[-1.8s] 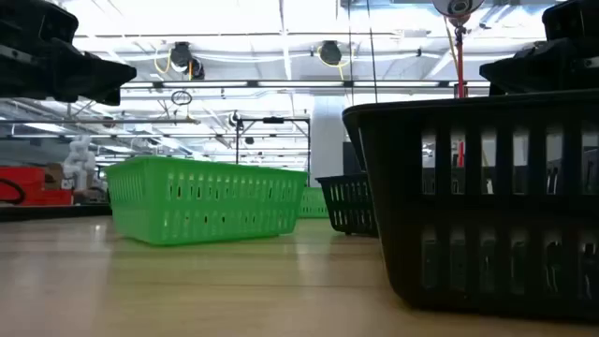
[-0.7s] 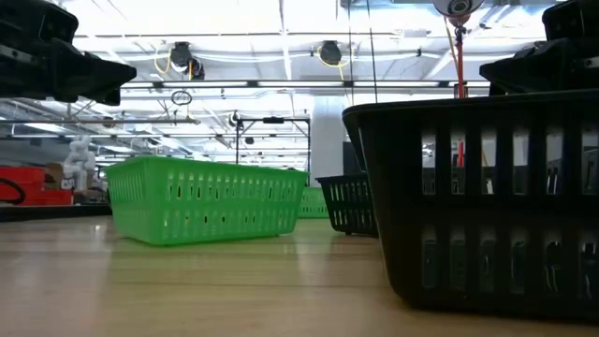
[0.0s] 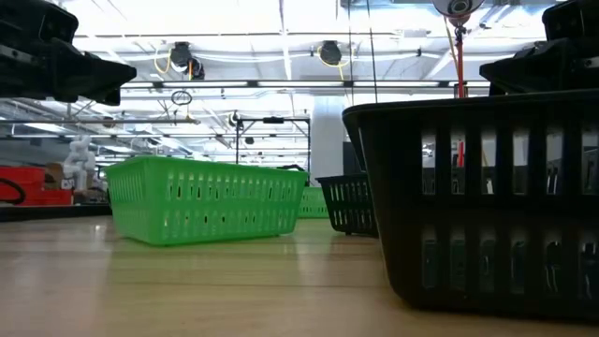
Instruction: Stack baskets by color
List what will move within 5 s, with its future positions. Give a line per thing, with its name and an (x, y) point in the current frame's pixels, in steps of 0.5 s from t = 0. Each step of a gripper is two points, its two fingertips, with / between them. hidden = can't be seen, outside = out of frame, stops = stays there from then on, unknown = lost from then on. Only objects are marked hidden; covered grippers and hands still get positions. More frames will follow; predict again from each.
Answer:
robot's left gripper: (134, 73)/(130, 71) (134, 72)/(130, 71) (134, 73)/(130, 71) (134, 73)/(130, 71) (134, 73)/(130, 71) (134, 73)/(130, 71) (135, 73)/(131, 72) (135, 73)/(131, 71) (135, 73)/(131, 71) (137, 74)/(133, 73) (138, 59)/(135, 57)
robot's right gripper: (488, 80)/(488, 80) (488, 80)/(488, 80) (488, 80)/(488, 80) (488, 80)/(488, 80) (488, 80)/(488, 80) (488, 80)/(488, 80) (488, 56)/(488, 56) outside outside outside outside

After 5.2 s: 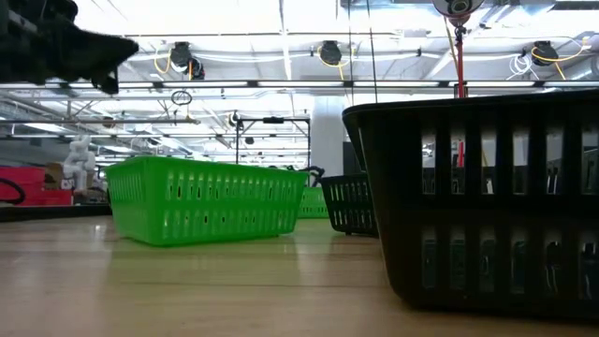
small black slotted basket: (384, 203) (384, 203) (384, 203) (384, 203) (384, 203) (384, 203) (384, 203) (381, 194) (355, 139) (348, 111) (349, 109)
robot's left gripper: (136, 43)/(132, 40) outside outside outside outside (266, 11)/(265, 8) (268, 14)/(266, 11) (290, 11)/(288, 8) (319, 32)/(317, 22) (342, 58)/(346, 49) (334, 77)/(337, 74)
robot's right gripper: outside outside outside outside (444, 76)/(442, 78) (478, 133)/(459, 138) (479, 179)/(464, 178) (456, 175)/(453, 175) (404, 121)/(403, 121) (380, 98)/(380, 98) (379, 100)/(379, 99)

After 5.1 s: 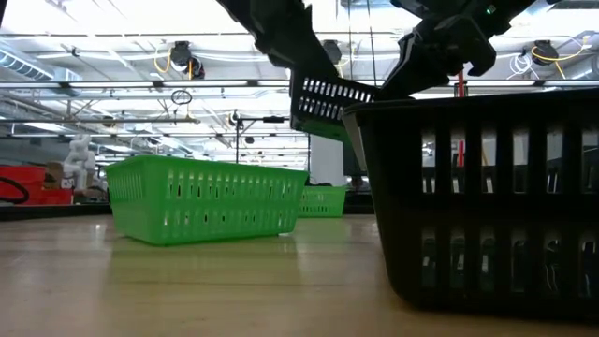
small black slotted basket: (349, 110) (350, 112) (347, 118) (314, 98) (269, 45) (241, 48) (234, 96) (230, 137) (227, 175) (225, 186) (224, 191)
robot's left gripper: (333, 84)/(336, 81) (328, 91)/(329, 91) (326, 90)/(326, 90) (297, 70)/(297, 69) (244, 9)/(244, 9) (216, 26)/(216, 26) (214, 97)/(213, 98) (211, 126)/(211, 126) (214, 158)/(213, 159) (209, 169)/(208, 170) (205, 174)/(204, 176)
robot's right gripper: (379, 99)/(378, 99) (378, 99)/(378, 99) (372, 89)/(371, 88) (391, 16)/(389, 19) outside/(408, 5) (412, 7)/(409, 11) (409, 9)/(407, 14) (408, 23)/(406, 26) stops

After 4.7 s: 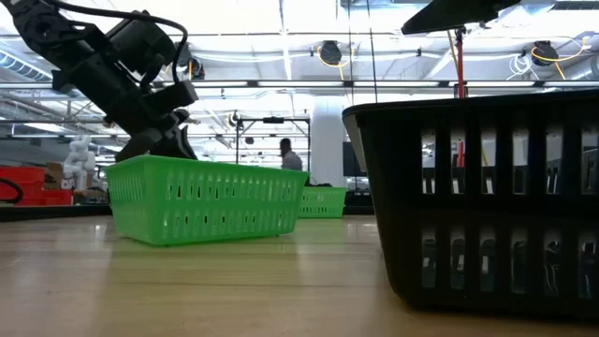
white plastic bin: hidden hidden hidden hidden hidden hidden hidden hidden hidden (459, 183) (423, 160)
robot's left gripper: (205, 173)/(204, 175) (203, 177)/(202, 179) (202, 177)/(201, 179) (203, 176)/(202, 179) (208, 168)/(204, 176) (209, 139)/(207, 142) (207, 134)/(206, 136) (207, 134)/(206, 136) (207, 134)/(206, 136) (211, 127)/(211, 129) (229, 85)/(228, 84)
robot's right gripper: (406, 25)/(405, 28) (406, 25)/(405, 28) (406, 25)/(405, 28) (406, 25)/(405, 28) (406, 25)/(405, 28) (417, 56)/(416, 57) (469, 127)/(466, 128) (509, 152)/(503, 151) (523, 169)/(517, 168) (504, 165)/(504, 165) (464, 142)/(464, 142)

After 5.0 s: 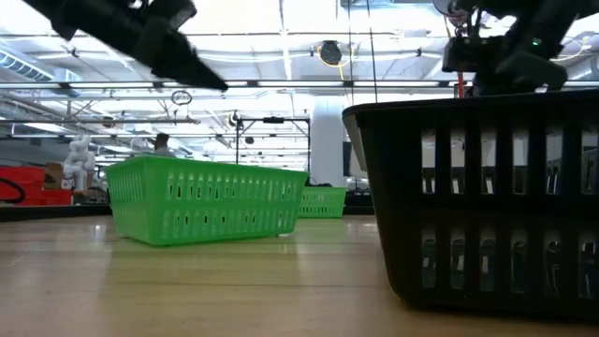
white plastic bin: (423, 160) (386, 153) (364, 142) (356, 137) (348, 131) (342, 122) (338, 109) (300, 67) (270, 84) (254, 103) (244, 116)
robot's left gripper: (229, 85)/(228, 84) (283, 57)/(281, 65) (334, 72)/(332, 83) (358, 109)/(358, 120) (348, 124)/(348, 128) (348, 126)/(348, 127) (343, 119)/(343, 119) (308, 56)/(308, 56) (273, 78)/(273, 78) (261, 102)/(261, 102) (249, 112)/(249, 112)
robot's right gripper: (464, 142)/(464, 142) (432, 136)/(431, 136) (413, 125)/(413, 125) (399, 116)/(399, 116) (400, 113)/(400, 113) (399, 112)/(398, 112) (392, 64)/(386, 61) (424, 0)/(416, 5) (440, 32)/(431, 34) stops

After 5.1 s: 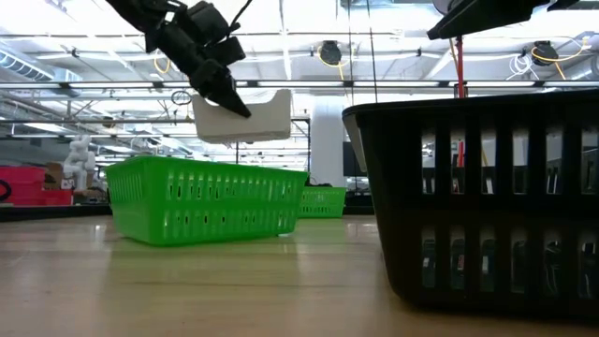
white plastic bin: (242, 119) (230, 142) (232, 156) (232, 162) (233, 181) (233, 182) (233, 183) (233, 185) stops
robot's left gripper: (248, 116)/(248, 116) (237, 142)/(237, 142) (236, 153)/(236, 154) (236, 161)/(236, 161) (235, 176)/(235, 177) (234, 178)/(233, 180) (237, 174)/(236, 178) (238, 172)/(238, 176) (237, 138)/(236, 139) (233, 144)/(229, 146) (224, 176)/(219, 180)

